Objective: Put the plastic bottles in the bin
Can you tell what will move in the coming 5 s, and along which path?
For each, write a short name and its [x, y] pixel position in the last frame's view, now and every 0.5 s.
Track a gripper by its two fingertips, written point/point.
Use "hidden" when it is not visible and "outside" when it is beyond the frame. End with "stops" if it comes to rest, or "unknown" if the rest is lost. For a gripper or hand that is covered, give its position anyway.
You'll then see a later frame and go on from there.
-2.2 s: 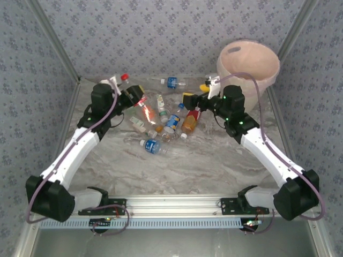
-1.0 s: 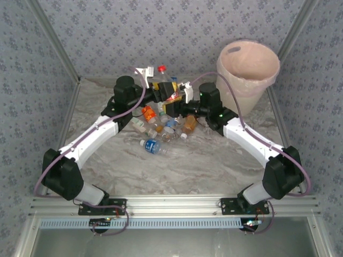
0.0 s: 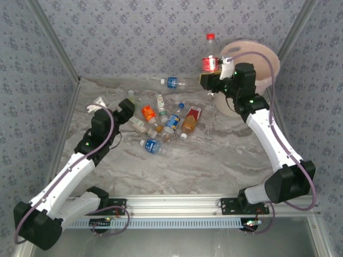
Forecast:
red-capped cola bottle: [211, 65] [243, 48] [252, 50] [245, 63] [238, 77] stops
robot's left gripper: [114, 112]/[128, 101] [104, 127]/[116, 113] [103, 129]/[116, 115] [103, 131]/[115, 116] [104, 131]/[116, 117] [109, 134]/[122, 120] [112, 135]/[125, 121] [117, 134]/[129, 121] [118, 135]/[131, 122] stops
robot's right gripper: [202, 75]/[211, 74] [234, 51]/[245, 51] [243, 53]/[253, 55] [229, 55]/[244, 57] [229, 55]/[245, 57] [228, 55]/[246, 59] [194, 84]/[214, 84] [188, 111]/[207, 115] [184, 113]/[200, 119] [188, 120]/[202, 125] [190, 120]/[202, 124]

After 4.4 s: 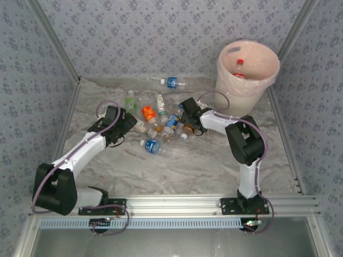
red and gold label bottle: [191, 121] [193, 121] [195, 120] [192, 96] [221, 57] [253, 49] [253, 62] [253, 75] [254, 80] stops
robot's left gripper: [118, 134]/[131, 121] [119, 134]/[132, 121] [120, 134]/[133, 121] [120, 134]/[133, 121] [121, 133]/[133, 120] [120, 133]/[133, 120] [120, 132]/[132, 119] [119, 132]/[132, 119] [119, 133]/[132, 119] [119, 133]/[132, 120] [120, 126]/[134, 114]
robot's right gripper: [187, 119]/[202, 125] [189, 120]/[201, 124] [191, 114]/[203, 117] [186, 92]/[199, 92] [212, 53]/[226, 53] [245, 44]/[259, 45] [259, 49]/[272, 51] [260, 54]/[279, 56] [262, 53]/[282, 56] [242, 56]/[264, 61] [216, 77]/[235, 76]

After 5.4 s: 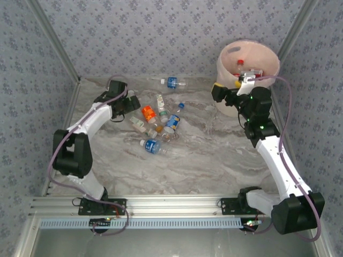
green label bottle: [131, 103] [131, 103] [131, 103] [132, 94] [132, 85] [149, 88] [166, 90] [178, 89] [188, 87] [206, 77] [236, 58]
robot's left gripper: [119, 112]/[135, 105] [123, 110]/[137, 109] [125, 112]/[135, 111] [124, 109]/[133, 108] [130, 96]/[139, 96] [152, 98]/[161, 102] [160, 99]/[169, 105] [163, 100]/[172, 106] [162, 97]/[177, 107] [141, 98]/[159, 102] [123, 103]/[142, 101]
robot's right gripper: [216, 84]/[235, 83] [217, 86]/[236, 85] [218, 86]/[237, 86] [213, 88]/[232, 88] [204, 87]/[221, 88] [186, 78]/[199, 81] [170, 84]/[179, 86] [166, 86]/[172, 88] [170, 88]/[176, 89] [206, 70]/[214, 72] [236, 46]/[247, 49]

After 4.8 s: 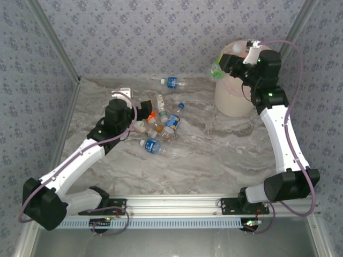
green label bottle: [224, 64] [254, 49] [251, 52] [245, 59] [236, 68] [231, 70] stops
robot's left gripper: [128, 101]/[147, 101] [119, 108]/[138, 104] [115, 109]/[134, 105] [115, 110]/[134, 105] [116, 113]/[135, 107] [115, 114]/[133, 106] [117, 118]/[133, 109] [125, 120]/[140, 110] [135, 134]/[147, 121] [135, 133]/[145, 123] [126, 132]/[139, 121]
robot's right gripper: [222, 56]/[231, 58] [252, 41]/[262, 45] [254, 45]/[264, 49] [248, 43]/[258, 54] [255, 43]/[269, 56] [243, 53]/[259, 63] [213, 77]/[230, 81] [203, 84]/[221, 84] [202, 85]/[221, 83] [201, 86]/[219, 83] [199, 86]/[218, 84]

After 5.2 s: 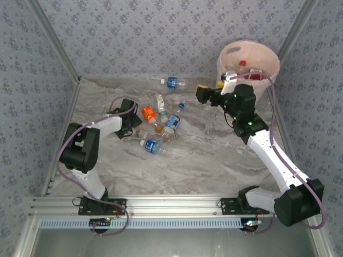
clear bottle with white label: [135, 129] [132, 131] [132, 111] [144, 96] [151, 97] [164, 96] [188, 87] [223, 57] [246, 47] [244, 59] [238, 69]
robot's left gripper: [123, 133]/[136, 123] [125, 127]/[134, 121] [127, 101]/[136, 98] [141, 89]/[148, 87] [148, 90]/[155, 88] [149, 92]/[160, 90] [122, 97]/[135, 89] [111, 108]/[124, 97] [109, 110]/[121, 98] [107, 112]/[119, 100] [109, 115]/[121, 103]
robot's right gripper: [199, 86]/[217, 83] [198, 86]/[217, 83] [181, 95]/[197, 93] [146, 117]/[157, 111] [143, 111]/[149, 108] [158, 111]/[163, 110] [181, 103]/[187, 102] [213, 67]/[221, 67] [239, 56]/[248, 58] [237, 62]/[255, 63] [231, 58]/[252, 60]

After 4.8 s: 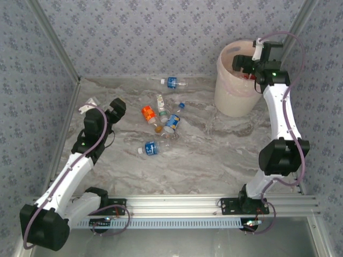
clear bottle with white label: [238, 69] [238, 71] [238, 72] [237, 74] stops
blue label water bottle: [154, 148] [154, 148] [154, 148] [154, 148] [154, 148] [155, 146] [157, 134] [160, 123] [162, 113] [164, 107] [166, 106]
robot's left gripper: [107, 113]/[119, 101] [114, 115]/[127, 104] [127, 110]/[143, 106] [152, 133]/[164, 148] [153, 142]/[160, 158] [149, 141]/[156, 155] [151, 139]/[157, 150] [154, 123]/[162, 132] [162, 112]/[168, 120] [166, 107]/[171, 114] [164, 103]/[168, 110]
robot's right gripper: [237, 60]/[257, 62] [218, 65]/[238, 67] [209, 80]/[229, 79] [209, 84]/[229, 84] [209, 86]/[229, 86] [210, 86]/[230, 87] [211, 86]/[230, 86] [206, 87]/[224, 85] [186, 99]/[199, 93] [171, 102]/[179, 92] [171, 104]/[179, 93]

